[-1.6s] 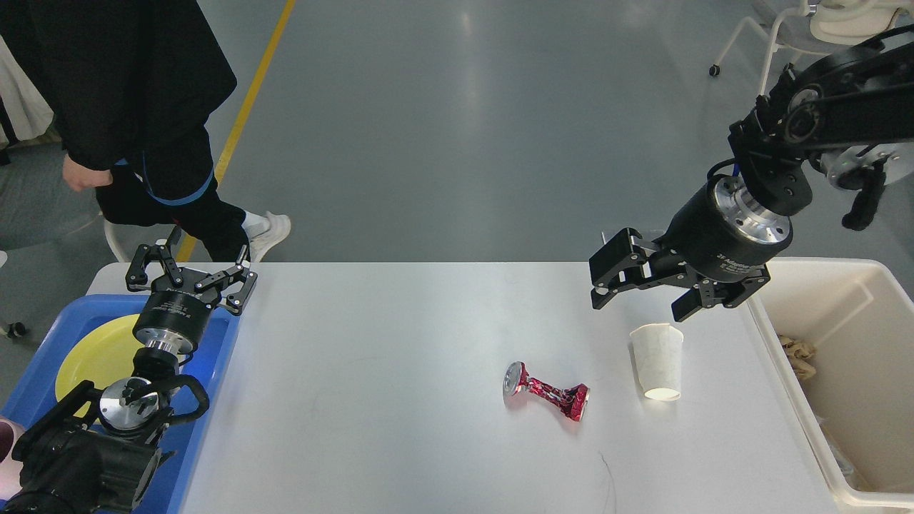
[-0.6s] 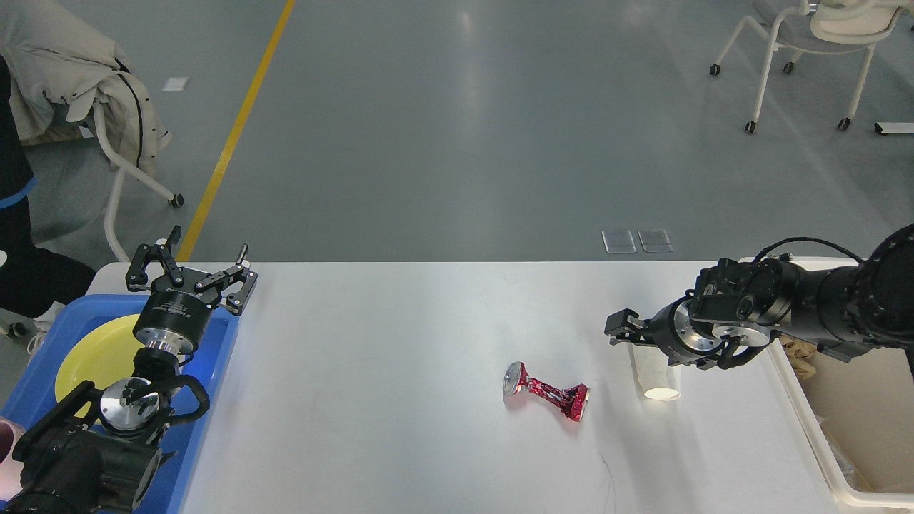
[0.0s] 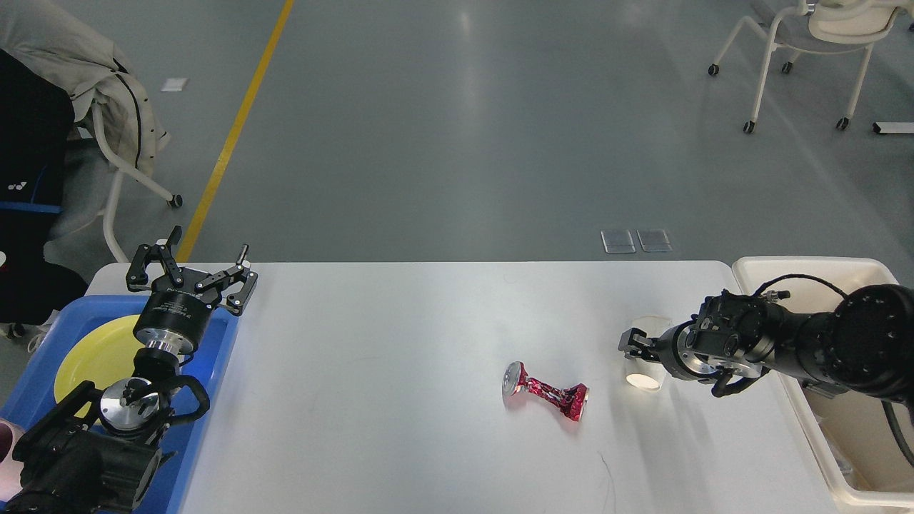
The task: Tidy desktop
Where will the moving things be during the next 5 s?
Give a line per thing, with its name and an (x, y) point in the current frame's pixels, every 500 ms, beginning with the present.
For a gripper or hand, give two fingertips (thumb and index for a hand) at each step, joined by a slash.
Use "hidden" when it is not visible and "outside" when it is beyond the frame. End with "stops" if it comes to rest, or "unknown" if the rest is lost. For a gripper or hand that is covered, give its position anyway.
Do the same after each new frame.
white paper cup: (648, 353) (662, 324) (672, 292) (639, 286) (796, 279) (867, 295) (854, 315) hidden hidden hidden hidden
human hand: outside outside (14, 138)/(8, 151) (25, 135)/(15, 146) (23, 165)/(14, 176) (23, 197)/(17, 210) (25, 204)/(18, 218) (24, 201)/(17, 216) (23, 194)/(16, 208) (29, 187)/(21, 202) (28, 188)/(19, 202)
robot's right gripper: (631, 358)/(664, 371) (646, 363)/(646, 363) (670, 313)/(670, 313) (634, 298)/(634, 298) (774, 285)/(774, 285) (877, 301)/(877, 301) (846, 303)/(905, 337) (836, 280)/(893, 312) (754, 216)/(805, 250) (627, 271)/(695, 278) (614, 320)/(680, 338)

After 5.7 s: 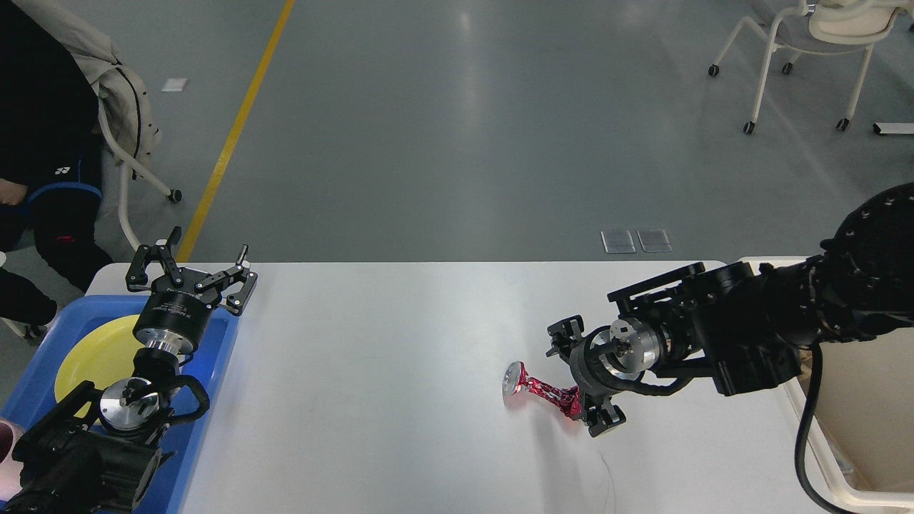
crushed red can: (546, 391) (546, 391) (546, 399) (563, 391) (620, 340) (702, 298) (827, 289) (862, 333) (827, 378) (815, 397) (808, 396)
robot's right gripper: (552, 356)/(577, 413) (550, 359)/(560, 414) (553, 391)/(556, 408) (552, 404)/(552, 404) (623, 335)/(623, 335) (638, 320)/(638, 320) (804, 284)/(804, 284) (852, 320)/outside (832, 324)/(892, 355) (843, 234)/(875, 282) (837, 140)/(798, 193)

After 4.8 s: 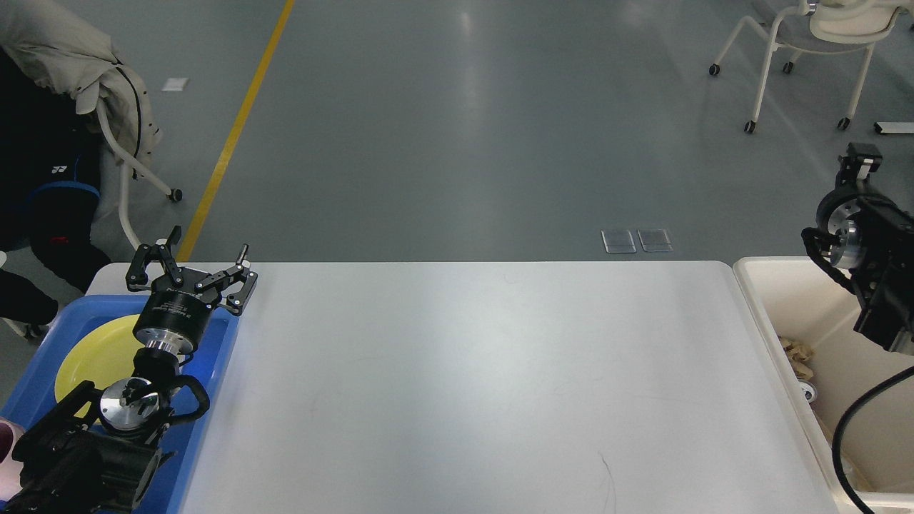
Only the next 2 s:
robot's right gripper: (850, 165)/(837, 222) (796, 110)/(746, 159) (712, 144)/(660, 186) (694, 195)/(655, 239) (706, 202)/(661, 241)

